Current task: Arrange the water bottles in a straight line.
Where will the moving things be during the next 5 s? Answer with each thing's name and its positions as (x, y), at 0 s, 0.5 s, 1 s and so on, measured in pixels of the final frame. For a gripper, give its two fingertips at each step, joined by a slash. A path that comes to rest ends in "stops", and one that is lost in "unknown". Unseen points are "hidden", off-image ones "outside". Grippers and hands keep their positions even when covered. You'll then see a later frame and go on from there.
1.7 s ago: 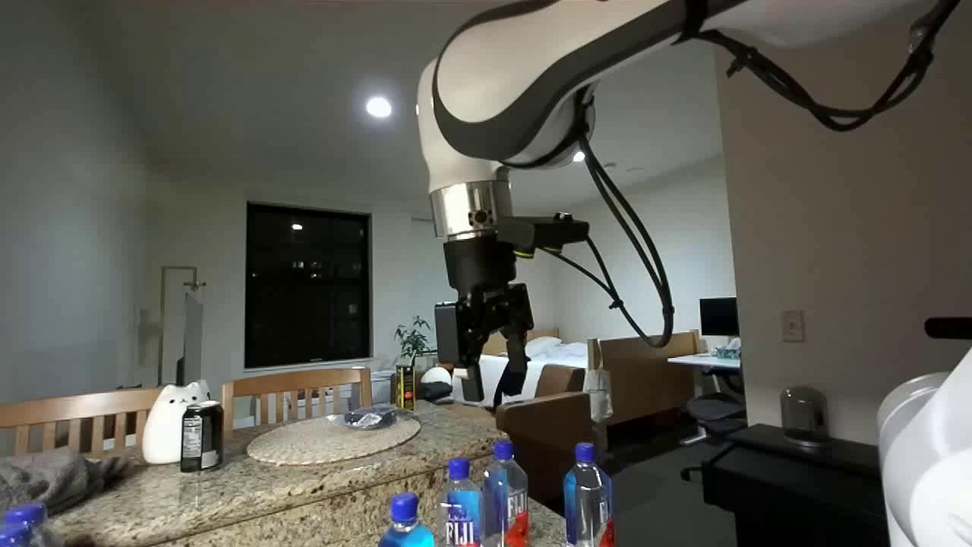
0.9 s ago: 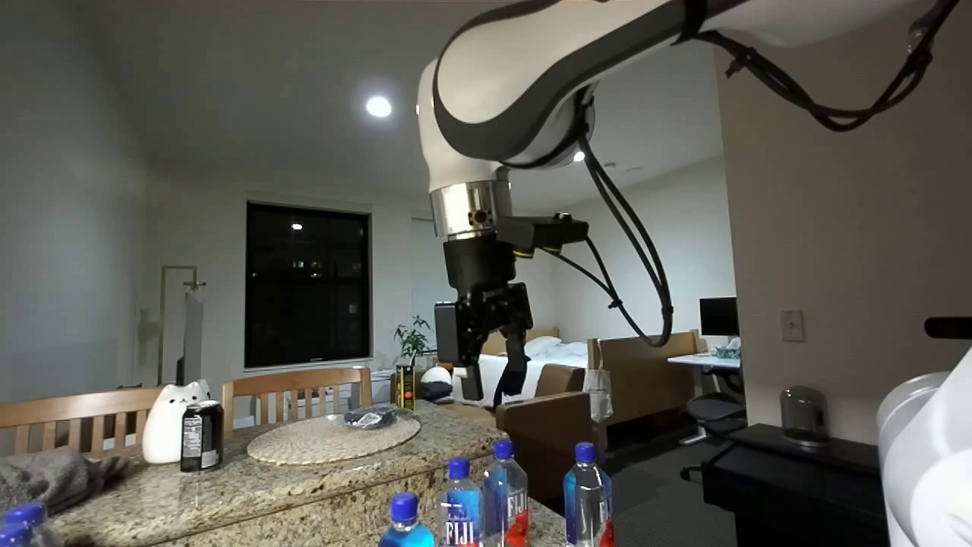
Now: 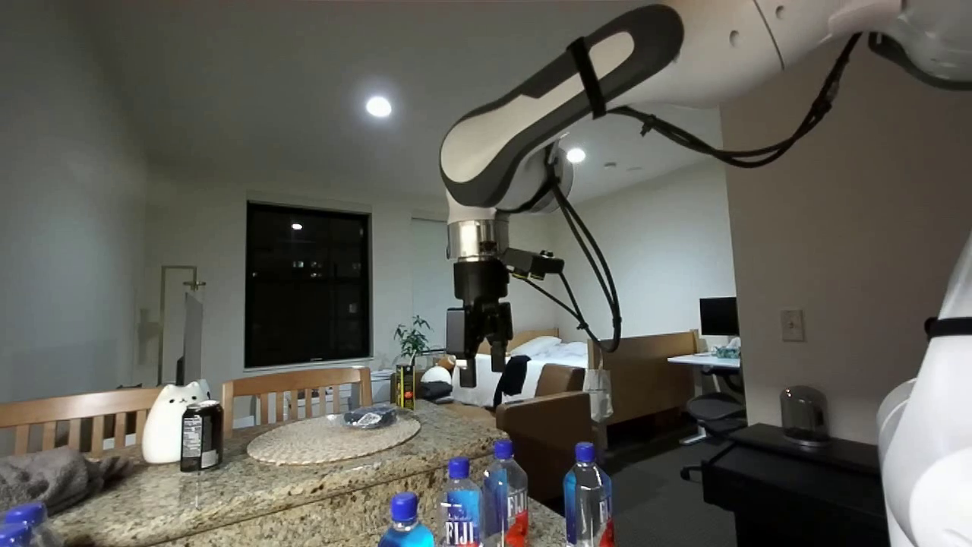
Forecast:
Fiji water bottle with blue cap: (506, 498) (506, 498) (506, 498) (506, 498) (506, 498) (506, 498) (506, 498) (505, 499) (501, 500) (506, 500) (528, 501)
gripper: (499, 373)/(470, 387) (488, 377)/(458, 390) (501, 379)/(468, 391) (511, 378)/(476, 388) (511, 409)/(475, 422) (521, 436)/(483, 450) (524, 450)/(485, 466) (515, 463)/(492, 473) (508, 464)/(491, 472) (507, 459)/(490, 467) (529, 450)/(511, 459)

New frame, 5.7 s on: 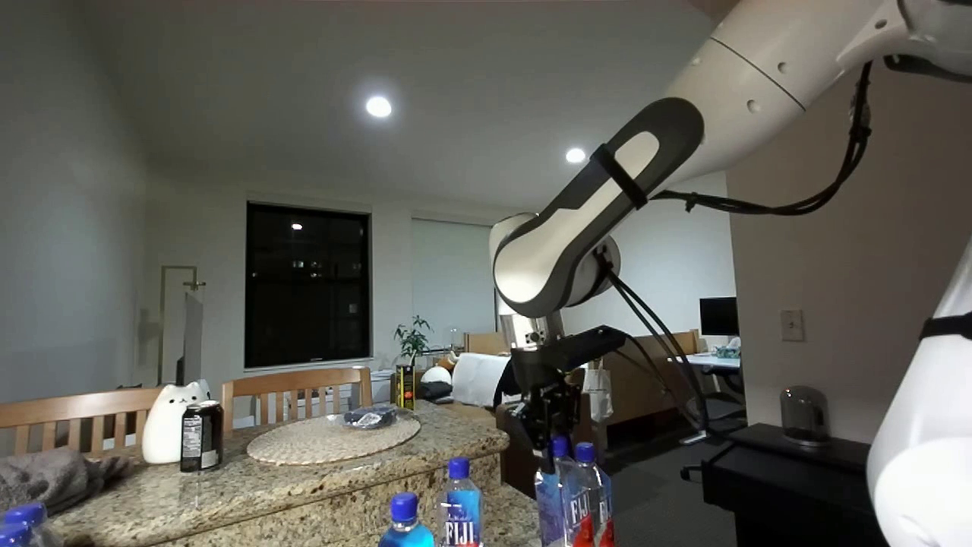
Fiji water bottle with blue cap: (557, 501) (573, 512) stops
gripper: (566, 460)/(550, 472) (584, 475)/(570, 488) (575, 482)/(563, 495) (565, 481)/(552, 494) (569, 478)/(555, 490) (571, 474)/(553, 490) (573, 462)/(542, 487) (536, 428)/(502, 448) (498, 403)/(452, 418) (489, 419)/(434, 432) (486, 423)/(430, 436)

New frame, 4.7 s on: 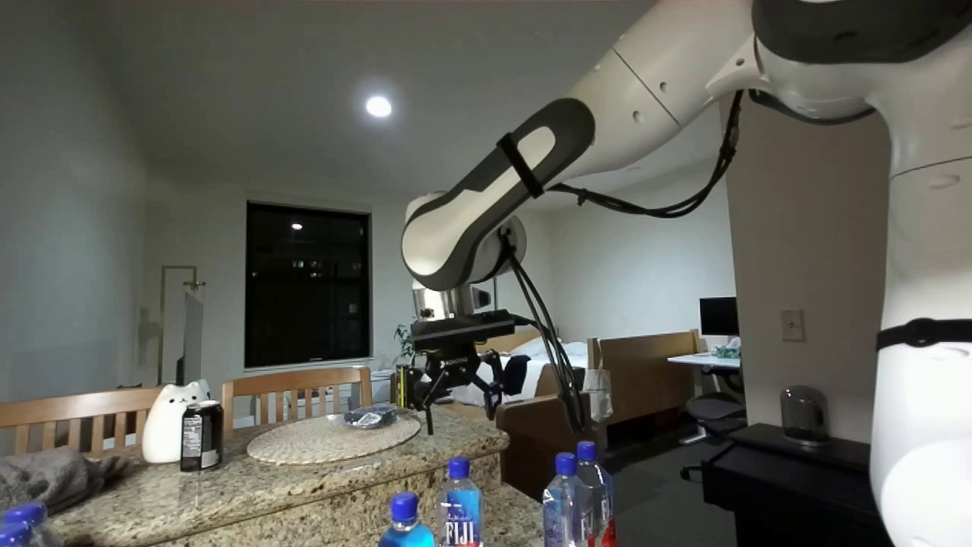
Fiji water bottle with blue cap: (460, 514) (460, 514) (460, 514) (460, 514) (458, 514) (446, 513) (441, 509) (446, 491) (482, 483) (506, 479) (498, 477)
gripper: (488, 419)/(434, 432) (482, 430)/(426, 442) (476, 445)/(419, 449) (479, 459)/(422, 460) (469, 473)/(428, 474) (457, 479)/(435, 480) (449, 471)/(427, 474) (442, 443)/(423, 446) (488, 426)/(476, 431) (502, 427)/(493, 434) (494, 424)/(485, 431)

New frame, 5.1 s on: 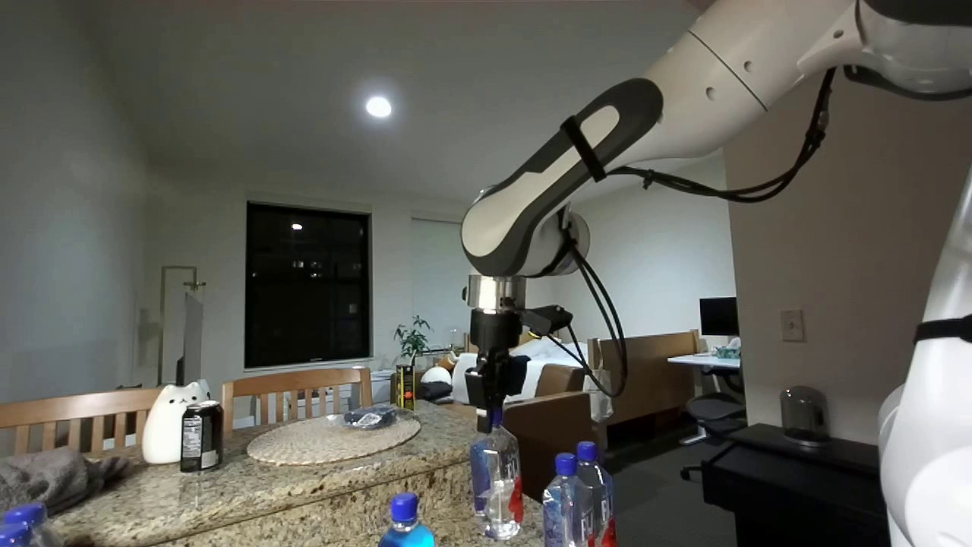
Fiji water bottle with blue cap: (497, 477) (501, 490) (513, 503) (522, 507) (532, 511) (536, 515) stops
gripper: (494, 425)/(485, 432) (498, 439)/(489, 447) (510, 457)/(500, 465) (522, 463)/(511, 472) (531, 466)/(520, 474) (538, 478)/(527, 487) (542, 483)/(530, 492) stops

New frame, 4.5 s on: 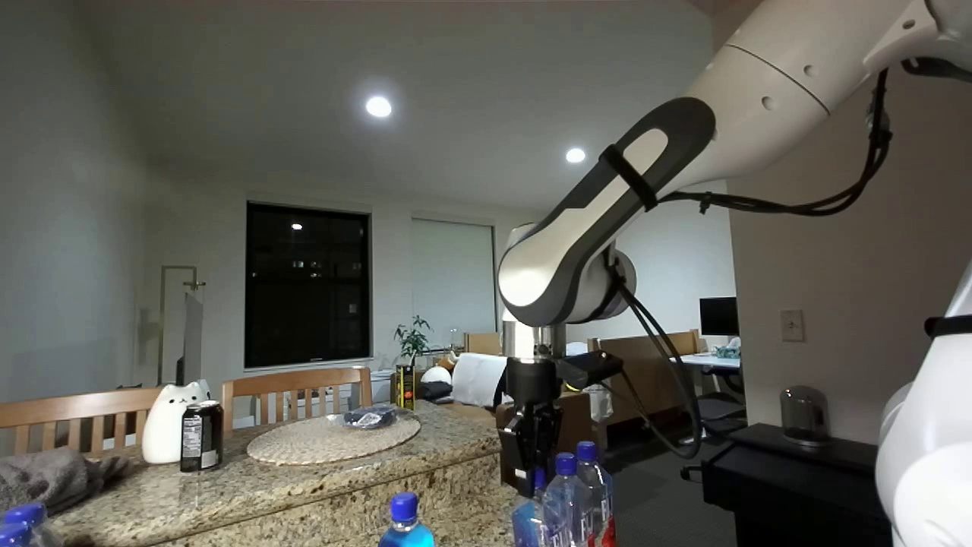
gripper: (539, 487)/(528, 496) (537, 487)/(526, 497) (536, 487)/(524, 496) (543, 478)/(516, 498) (510, 448)/(476, 471) (451, 441)/(392, 456) (445, 464)/(376, 478) (437, 507)/(364, 526) (421, 515)/(349, 533) (405, 517)/(366, 525) (398, 514)/(371, 519)

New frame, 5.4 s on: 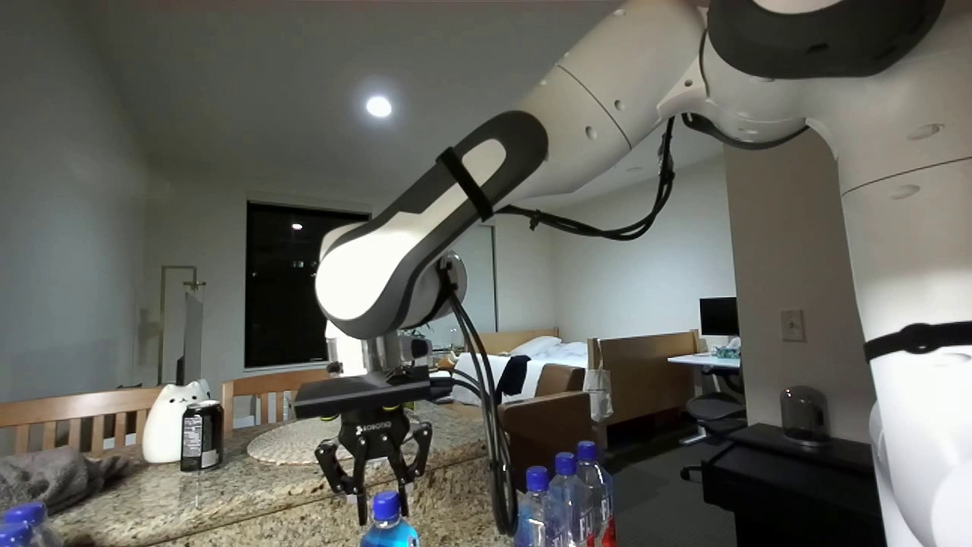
Fiji water bottle with blue cap: (390, 533) (391, 533) (383, 533) (384, 528) (389, 523) (414, 522) (426, 519) (441, 528) (470, 534) (480, 536) (492, 533)
gripper: (402, 512)/(367, 519) (403, 514)/(363, 522) (395, 517)/(368, 522) (386, 510)/(359, 517) (400, 489)/(375, 496) (425, 489)/(400, 497) (435, 480)/(410, 488) (451, 503)/(426, 512) (477, 514)/(454, 524) (486, 520)/(463, 530) (498, 512)/(477, 521)

